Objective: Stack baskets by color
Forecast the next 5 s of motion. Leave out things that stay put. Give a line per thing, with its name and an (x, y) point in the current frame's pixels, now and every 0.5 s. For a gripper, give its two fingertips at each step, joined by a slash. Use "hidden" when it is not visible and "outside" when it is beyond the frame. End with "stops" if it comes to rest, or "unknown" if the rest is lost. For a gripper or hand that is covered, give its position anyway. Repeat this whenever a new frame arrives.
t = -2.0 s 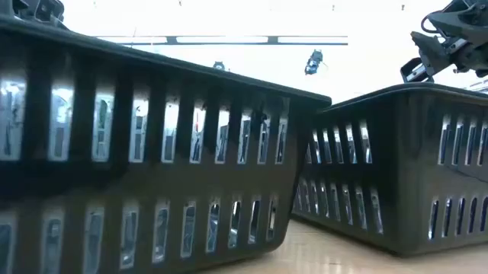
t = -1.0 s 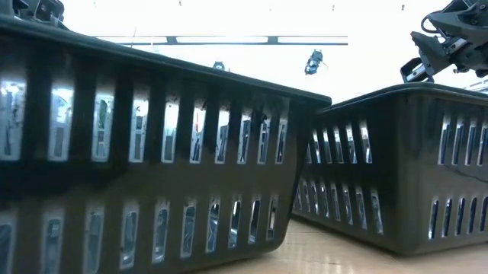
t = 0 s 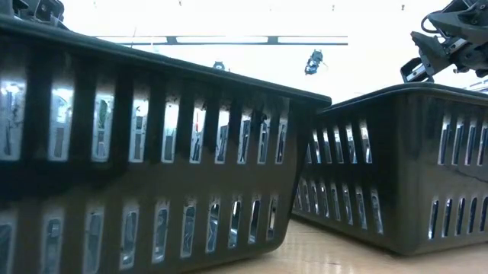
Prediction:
clear plastic basket: hidden hidden hidden hidden hidden hidden hidden hidden hidden (425, 90) (405, 51)
robot's right gripper: (427, 20)/(410, 34) (427, 19)/(410, 33) (393, 3)/(387, 14) (394, 9)/(384, 21) (398, 76)/(389, 85) (429, 91)/(407, 101) (437, 116)/(410, 120) (437, 139)/(416, 141) (438, 146)/(437, 146) (449, 101)/(448, 101) (371, 13)/(371, 13)

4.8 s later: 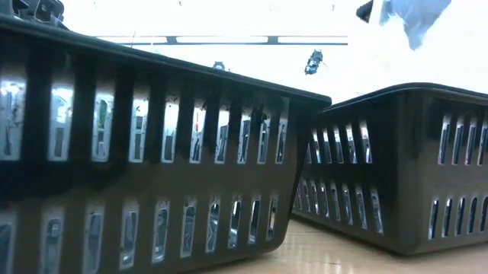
clear plastic basket: (416, 53) (390, 49) (365, 44) (352, 39) (347, 34) (343, 47) (343, 63) (362, 84) (380, 95) (393, 104) (393, 107)
robot's right gripper: (415, 45)/(415, 45) (315, 3)/(315, 3) (286, 33)/(286, 33) (284, 25)/(284, 25) (284, 12)/(284, 12) (272, 47)/(272, 47) (278, 58)/(277, 58) (289, 92)/(289, 92) (304, 113)/(302, 114) (292, 112)/(278, 114) (276, 79)/(265, 80)

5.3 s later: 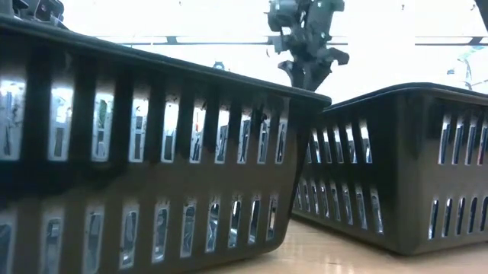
clear plastic basket: hidden hidden hidden hidden hidden (293, 103) (293, 72) (310, 52) (340, 43) (364, 50) (376, 58)
robot's right gripper: (304, 100)/(294, 100) (343, 121)/(329, 121) (361, 144)/(344, 143) (352, 152)/(344, 151) (343, 140)/(343, 140) (331, 90)/(331, 90) (340, 61)/(340, 61) (369, 29)/(368, 29) (425, 11)/(425, 11) (464, 27)/(464, 27) (475, 56)/(474, 56)

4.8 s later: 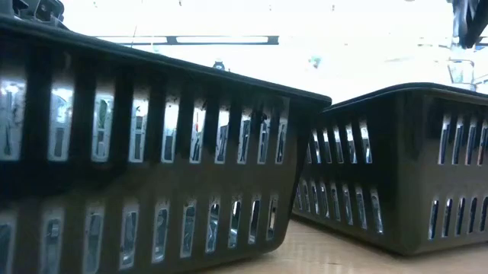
clear plastic basket: (396, 107) (408, 107) (419, 107) (435, 107) (446, 107) stops
clear plastic basket: (374, 57) (378, 59) (381, 61) (404, 68) (431, 80) (438, 83) (442, 85) stops
robot's left gripper: (119, 36)/(118, 34) (119, 36)/(118, 34) (119, 36)/(118, 34) (119, 36)/(118, 34) (119, 36)/(118, 34) (120, 34)/(118, 32) (119, 19)/(118, 15) (120, 14)/(119, 11) (115, 32)/(114, 30) (109, 22)/(108, 20) (53, 12)/(47, 6)
robot's right gripper: (467, 48)/(467, 48) outside/(486, 56) (471, 57)/(469, 57) (486, 69)/(480, 69) outside/(465, 73) outside/(457, 40) outside outside outside/(398, 10) (421, 3)/(403, 20) (421, 20)/(403, 35)

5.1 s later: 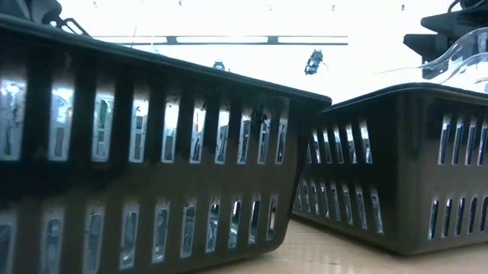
clear plastic basket: hidden hidden hidden hidden hidden (46, 100) (71, 72) (96, 76) (102, 114) hidden hidden
robot's left gripper: (39, 7)/(33, 1) (23, 38)/(15, 34) (34, 61)/outside (15, 92)/outside (0, 122)/outside outside (62, 23)/(61, 23) (107, 37)/(107, 37) (109, 76)/(109, 77) (101, 103)/(101, 103) (101, 105)/(96, 106)
robot's right gripper: (420, 23)/(402, 38) (409, 30)/(396, 43) stops

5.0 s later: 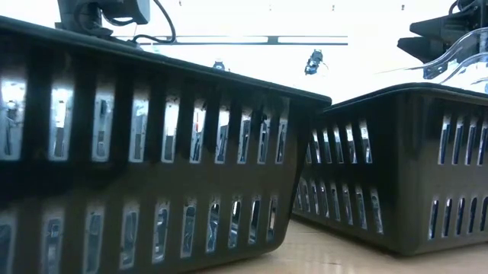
robot's left gripper: (101, 105)/(96, 106) (129, 94)/(123, 93) (189, 93)/(188, 93) (215, 102)/(217, 102) (197, 132)/(196, 134) (172, 148)/(172, 149) (186, 107)/(186, 107) (121, 64)/(121, 64) (84, 81)/(83, 81) (71, 95)/(70, 95) (95, 73)/(85, 68)

